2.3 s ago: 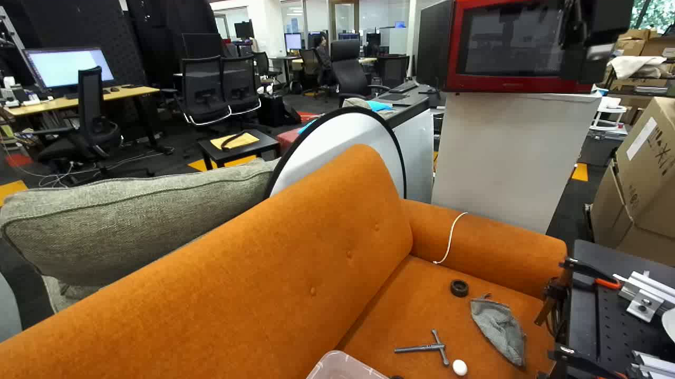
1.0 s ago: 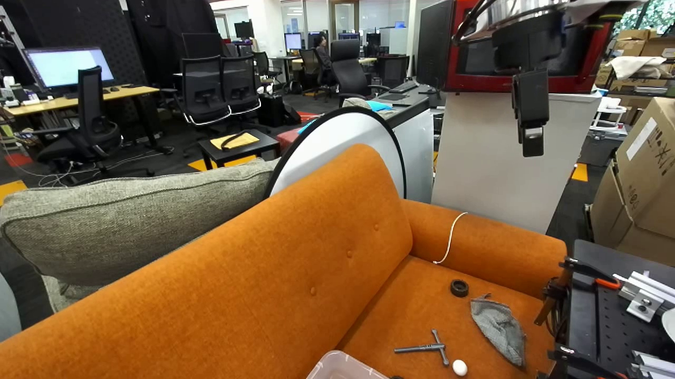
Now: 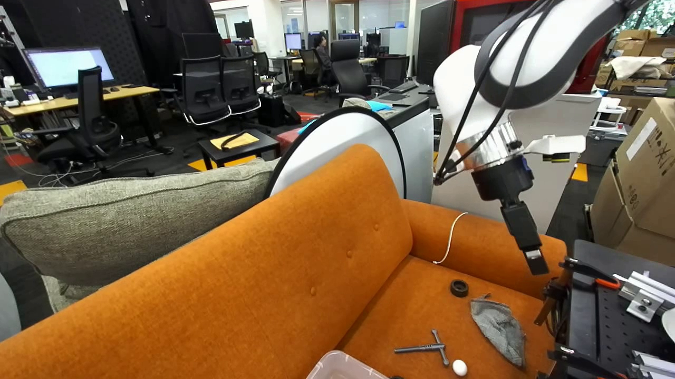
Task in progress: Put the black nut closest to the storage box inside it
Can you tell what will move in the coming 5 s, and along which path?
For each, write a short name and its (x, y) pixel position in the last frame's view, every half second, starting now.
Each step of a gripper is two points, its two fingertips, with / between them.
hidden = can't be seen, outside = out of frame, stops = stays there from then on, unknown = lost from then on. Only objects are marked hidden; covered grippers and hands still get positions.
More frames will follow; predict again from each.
gripper: (532, 254)/(541, 273) (533, 260)/(542, 280) (523, 263)/(528, 284) (492, 292)/(488, 318) (490, 289)/(486, 314) (487, 289)/(482, 314) (458, 304)/(455, 331) (439, 326)/(435, 356) (436, 326)/(433, 356) (431, 327)/(428, 356) (414, 347)/(408, 375)

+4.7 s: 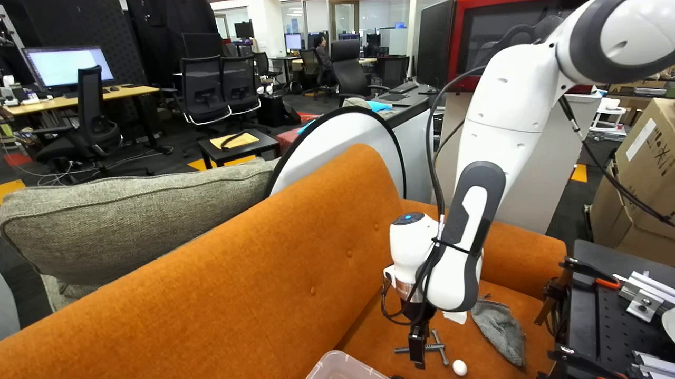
black nut: (397, 378) (397, 378) (397, 378) hidden hidden hidden hidden hidden hidden (402, 361) hidden
gripper: (426, 337)/(422, 366) (411, 347)/(404, 374) (414, 357)/outside (411, 357)/outside (409, 360)/outside (407, 368)/outside (403, 376)/outside (401, 370)/(399, 378) (412, 354)/(410, 361) (404, 337)/(402, 345) outside

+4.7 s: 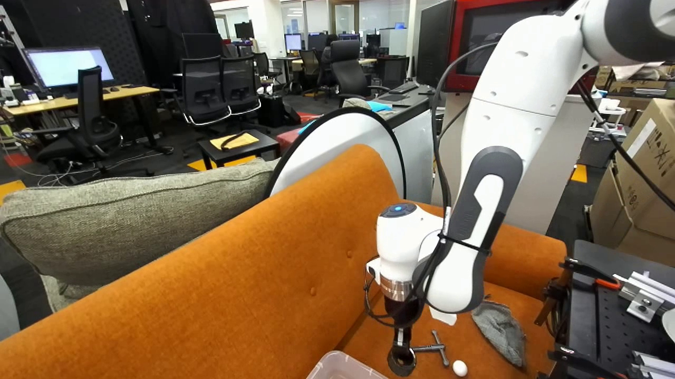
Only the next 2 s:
gripper: (406, 349)/(405, 358) outside outside outside outside

